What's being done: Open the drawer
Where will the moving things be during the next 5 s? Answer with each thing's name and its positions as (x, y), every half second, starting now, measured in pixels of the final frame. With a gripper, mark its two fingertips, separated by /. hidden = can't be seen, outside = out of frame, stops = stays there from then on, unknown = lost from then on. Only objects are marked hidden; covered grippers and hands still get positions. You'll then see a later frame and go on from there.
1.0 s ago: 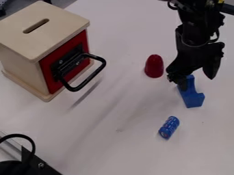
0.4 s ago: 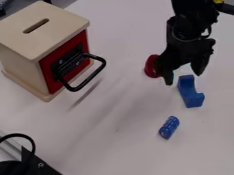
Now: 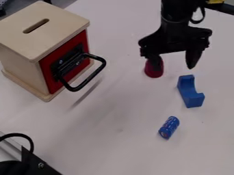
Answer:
red-fronted wooden drawer with black handle: (50, 53) (50, 53) (50, 53) (50, 53) (50, 53) (51, 54) (53, 55) (56, 56) (65, 61) (73, 64) (77, 67)
black robot gripper: (157, 71)/(190, 69) (121, 62)/(154, 68) (97, 62)/(127, 73) (87, 68)/(115, 80) (86, 76)/(111, 87) (90, 79)/(110, 87) (93, 80)/(106, 85) (97, 81)/(105, 85) (107, 86)/(114, 89) (115, 90)/(122, 93) (123, 87)/(135, 94)

